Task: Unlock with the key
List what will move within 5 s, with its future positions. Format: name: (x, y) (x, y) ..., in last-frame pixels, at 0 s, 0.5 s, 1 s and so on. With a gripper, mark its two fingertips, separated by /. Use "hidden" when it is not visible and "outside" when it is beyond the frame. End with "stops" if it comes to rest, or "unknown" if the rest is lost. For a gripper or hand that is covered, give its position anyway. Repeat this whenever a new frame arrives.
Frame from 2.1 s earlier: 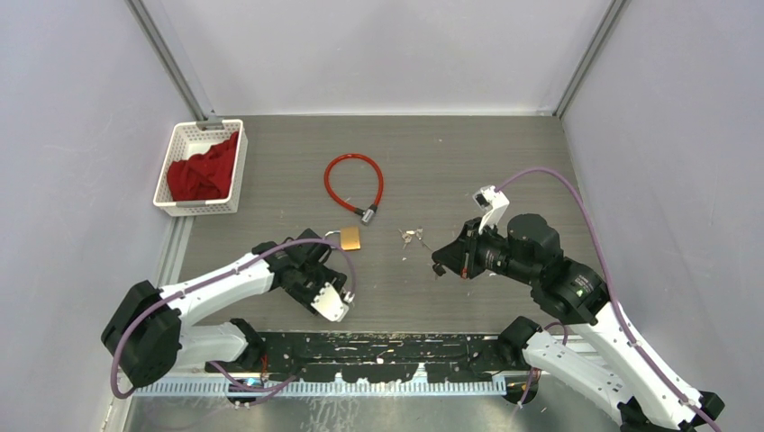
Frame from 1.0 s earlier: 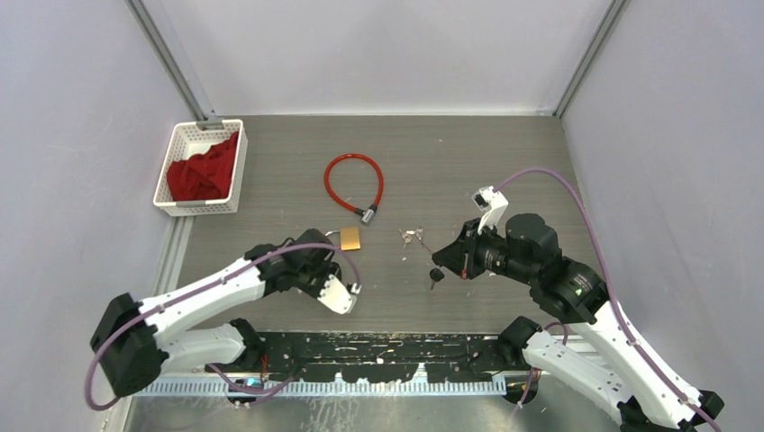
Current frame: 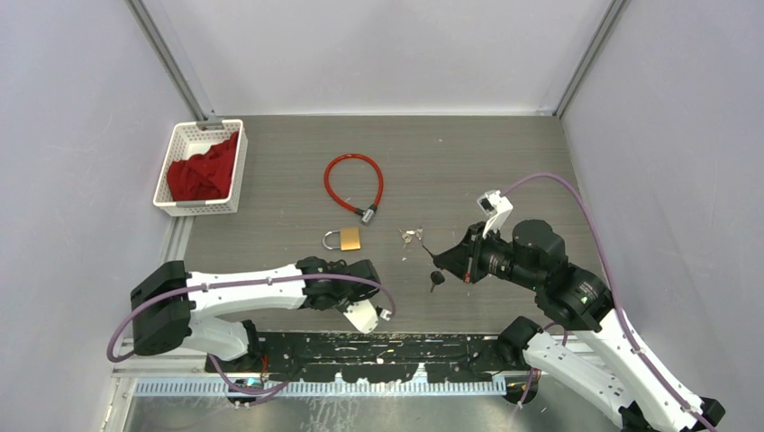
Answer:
black-headed keys on ring: (436, 267) (437, 266) (437, 267) (438, 267) (439, 269) (440, 269) (438, 266) (420, 251) (402, 239) (387, 243) (379, 241)
robot's left gripper: (338, 272)/(336, 276) (347, 269)/(343, 274) (350, 265)/(332, 287) (343, 260)/(332, 284) (345, 270)/(336, 288) (343, 272)/(339, 280) (355, 254)/(352, 263) (340, 218)/(339, 226) (336, 218)/(333, 225) stops
robot's right gripper: (435, 258)/(436, 257) (436, 258)/(437, 258) (436, 258)/(437, 258) (437, 260)/(438, 259) (438, 260)/(439, 260) (439, 261)/(440, 260) (440, 258)/(441, 258) (425, 244)/(426, 244) (399, 231)/(400, 230) (381, 233)/(381, 232) (367, 234)/(368, 233)

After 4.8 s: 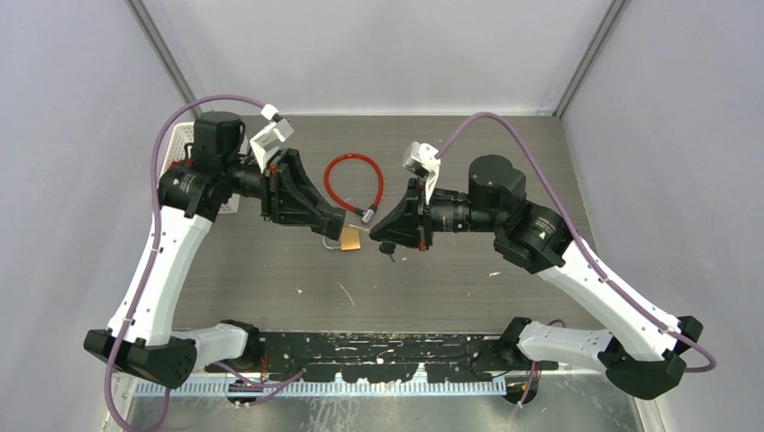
black padlock: (330, 222) (330, 224) (330, 226) (330, 226) (330, 226) (329, 225) (328, 224) (329, 221) (330, 217) (331, 206) (332, 190)
black-headed keys on ring: (381, 241) (376, 242) (371, 242) (371, 242) (370, 241) (368, 241) (367, 241) (364, 241) (363, 240) (362, 234) (359, 223)
robot's left gripper: (333, 213)/(329, 220) (333, 217)/(330, 223) (333, 217)/(329, 224) (333, 218)/(329, 225) (333, 219)/(329, 226) (333, 218)/(330, 225) (333, 218)/(329, 224) (333, 215)/(330, 222) (337, 206)/(335, 213) (341, 193)/(339, 200) (342, 171)/(340, 177)
robot's right gripper: (371, 232)/(372, 231) (365, 233)/(366, 232) (363, 231)/(363, 230) (363, 232)/(364, 231) (365, 232)/(365, 231) (363, 231)/(363, 230) (361, 231)/(361, 230) (358, 231)/(358, 230) (356, 231)/(356, 230) (357, 224)/(358, 223) (359, 206)/(359, 205)

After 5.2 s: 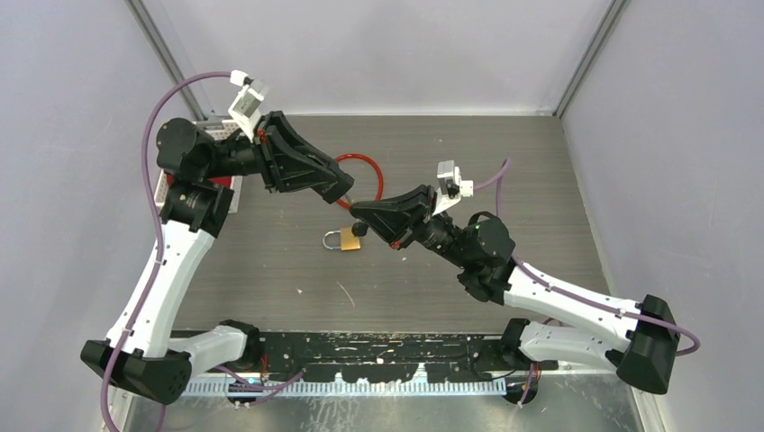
black-headed keys on ring: (358, 220) (356, 222) (356, 223) (354, 221) (351, 220) (353, 219) (353, 218) (350, 216) (346, 220) (343, 215) (350, 219)
robot's left gripper: (340, 167)/(338, 175) (338, 181)/(335, 189) (338, 176)/(336, 185) (338, 167)/(336, 175) (339, 165)/(337, 174) (340, 165)/(338, 173) (340, 158)/(338, 165) (338, 159)/(336, 167) (336, 161)/(333, 170) (335, 155)/(333, 165) (334, 152)/(332, 162)
robot's right gripper: (354, 203)/(355, 202) (353, 214)/(354, 213) (350, 211)/(351, 210) (348, 203)/(348, 202) (347, 203)/(347, 202) (349, 203)/(350, 202) (350, 198)/(350, 197) (346, 199)/(346, 198) (341, 201)/(341, 200) (336, 197)/(336, 196) (335, 194)/(335, 193)

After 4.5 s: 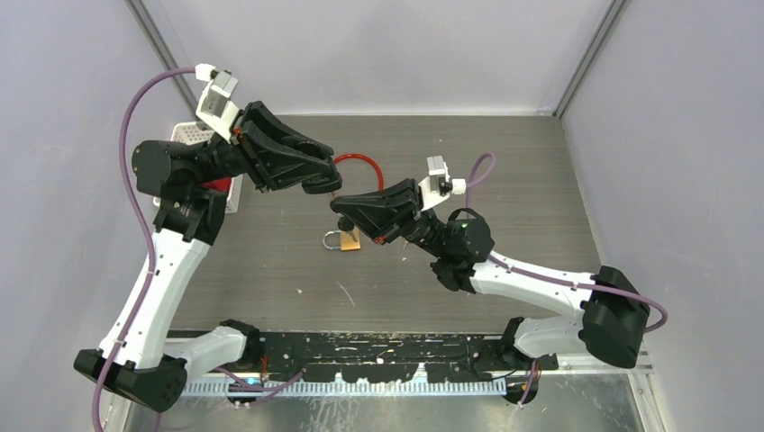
black padlock: (320, 178) (325, 184) (331, 191) (337, 209) (337, 224) (337, 243) (334, 230) (317, 214) (313, 254) (315, 262) (319, 260)
black-headed keys on ring: (343, 215) (350, 219) (357, 223) (373, 239) (377, 241) (375, 216) (379, 238) (382, 249) (381, 258) (375, 261) (365, 261)
robot's left gripper: (335, 155)/(333, 165) (334, 152)/(332, 162) (341, 171)/(339, 181) (345, 192)/(342, 202) (345, 213)/(341, 222) (345, 238)/(339, 245) (344, 239)/(339, 246) (314, 160)/(317, 165) (315, 265)/(311, 275) (323, 255)/(319, 265) (326, 255)/(323, 265)
robot's right gripper: (336, 197)/(336, 196) (335, 194)/(335, 193) (352, 207)/(352, 206) (361, 222)/(362, 221) (369, 230)/(369, 229) (369, 194)/(370, 193) (377, 221)/(377, 221) (375, 232)/(376, 231) (373, 246)/(374, 245) (363, 261)/(364, 259) (352, 257)/(353, 256)

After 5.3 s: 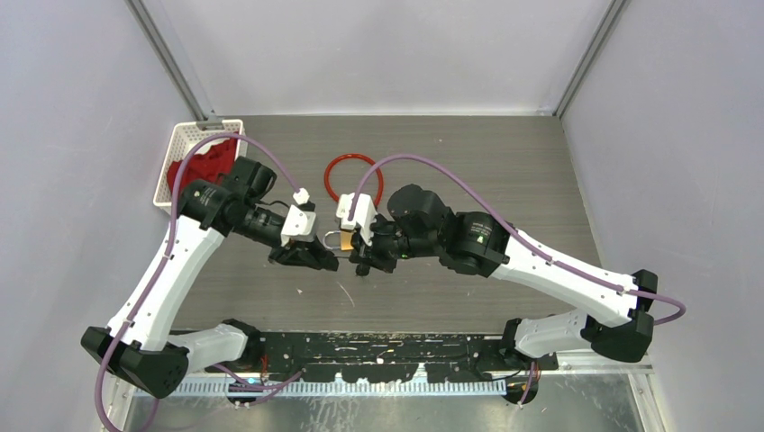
black padlock: (320, 259) (322, 258) (323, 257) (323, 257) (321, 259) (321, 257) (323, 254) (307, 271) (250, 296) (232, 304) (232, 304)
robot's left gripper: (326, 256)/(323, 265) (328, 254)/(325, 264) (328, 253)/(326, 263) (329, 254)/(326, 264) (327, 256)/(324, 266) (324, 254)/(322, 264) (334, 245)/(333, 255) (346, 234)/(346, 235) (338, 243)/(337, 248) (331, 266)/(329, 272) (337, 245)/(333, 265)

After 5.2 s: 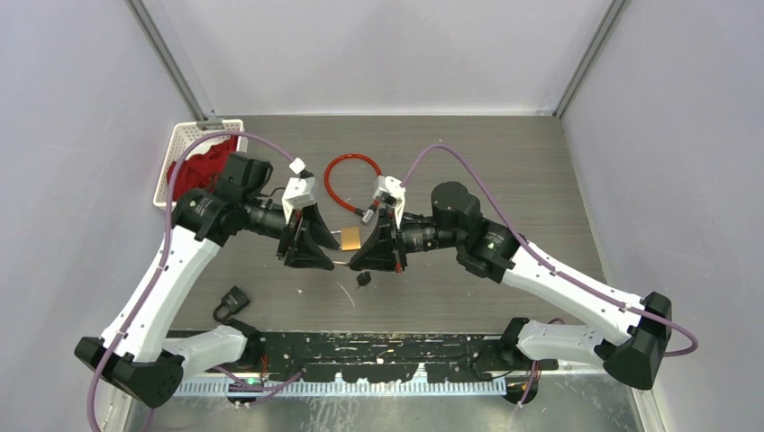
black padlock: (232, 304) (232, 304) (232, 304) (232, 304) (232, 304) (232, 304) hidden hidden hidden hidden (327, 263)
black-headed keys on ring: (359, 272) (359, 269) (362, 266) (370, 263) (373, 264) (376, 265) (378, 263) (380, 261) (385, 260) (395, 259) (409, 255)
robot's left gripper: (339, 248)/(336, 265) (340, 261)/(340, 262) (341, 255)/(341, 256) (317, 238)/(320, 268) (254, 285)/(260, 312) (225, 289)/(234, 317) (231, 301)/(235, 326) (240, 292)/(241, 309) (294, 267)/(292, 283) (318, 267)/(314, 285) (329, 262)/(322, 282)
robot's right gripper: (351, 263)/(351, 262) (349, 260)/(350, 256) (351, 257)/(351, 251) (360, 250)/(360, 249) (365, 256)/(365, 255) (369, 256)/(370, 255) (370, 254)/(370, 253) (373, 252)/(374, 251) (377, 251)/(378, 250) (391, 249)/(392, 248) (405, 247)/(406, 246)

